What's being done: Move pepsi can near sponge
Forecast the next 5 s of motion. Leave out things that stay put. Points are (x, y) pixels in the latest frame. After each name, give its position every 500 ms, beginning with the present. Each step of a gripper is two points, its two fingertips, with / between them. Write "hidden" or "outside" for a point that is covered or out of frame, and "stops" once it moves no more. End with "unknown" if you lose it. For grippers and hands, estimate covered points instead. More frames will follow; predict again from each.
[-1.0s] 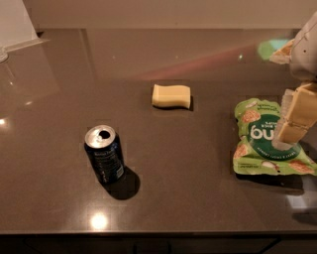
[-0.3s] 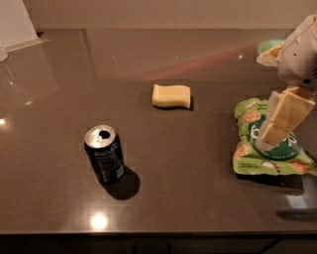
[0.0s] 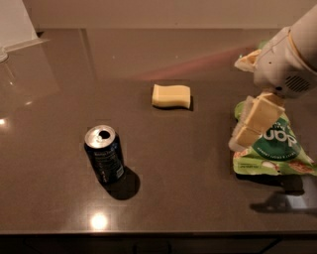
blue pepsi can: (105, 154) (105, 154) (105, 154) (105, 154) (105, 154) (105, 154) (105, 152) (119, 135) (142, 112) (171, 98) (193, 92)
robot gripper: (234, 147)/(236, 64) (197, 154)/(204, 73) (162, 164)/(172, 82) (134, 175)/(144, 91) (112, 181)/(122, 96) (103, 177)/(111, 104) (96, 160)/(101, 122) (109, 140)/(115, 107) (134, 114)/(140, 84) (164, 97)/(172, 71) (185, 90)/(195, 66)

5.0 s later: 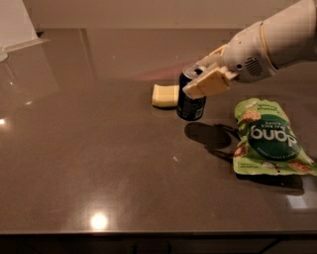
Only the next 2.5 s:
blue pepsi can: (193, 92) (202, 91) (204, 92) (200, 94) (191, 96) (223, 101)
robot gripper: (185, 90)/(195, 66) (195, 88)/(204, 67) (197, 88)/(207, 68) (194, 90)/(203, 70) (185, 92)/(194, 72) (184, 107)/(210, 56)

